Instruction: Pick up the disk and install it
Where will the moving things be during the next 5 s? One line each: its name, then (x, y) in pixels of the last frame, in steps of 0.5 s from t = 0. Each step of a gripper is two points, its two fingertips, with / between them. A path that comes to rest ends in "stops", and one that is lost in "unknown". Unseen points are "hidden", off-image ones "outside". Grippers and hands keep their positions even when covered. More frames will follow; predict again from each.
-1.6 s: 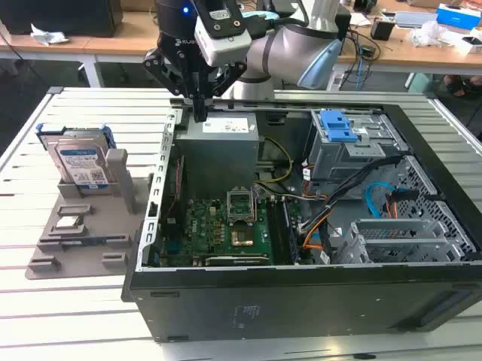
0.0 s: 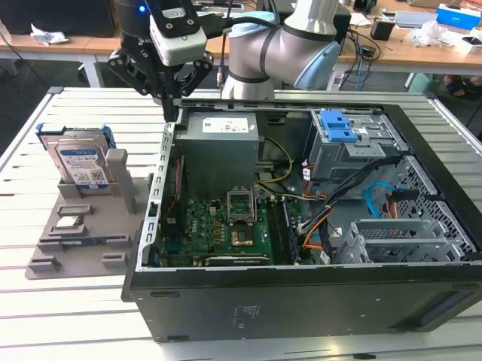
black two-finger gripper: (169, 121)/(173, 121) (158, 121)/(162, 121) (147, 121)/(151, 121) (135, 122)/(141, 121) (125, 122)/(130, 121) (116, 122)/(121, 121) (107, 122)/(112, 121) (99, 122)/(104, 121) (91, 123)/(97, 122) (82, 123)/(87, 122) (73, 123)/(78, 122)

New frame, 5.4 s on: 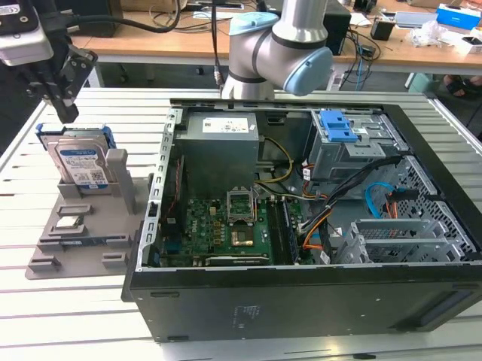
black two-finger gripper: (66, 123)/(71, 122) (56, 123)/(62, 122) (47, 123)/(53, 122) (38, 123)/(44, 123) (33, 123)/(38, 123) (30, 123)/(36, 123) (28, 123)/(33, 123) stops

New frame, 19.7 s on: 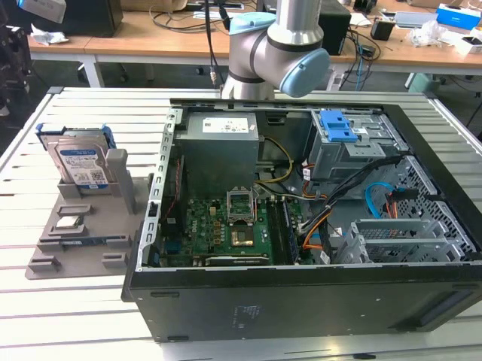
black two-finger gripper: (21, 129)/(35, 112) (22, 130)/(36, 113) (24, 130)/(37, 114) (25, 132)/(38, 115) (26, 134)/(39, 117) (27, 135)/(40, 119) (29, 137)/(41, 121) (30, 139)/(42, 123) (32, 142)/(43, 126) (37, 138)/(48, 122) (42, 135)/(53, 119)

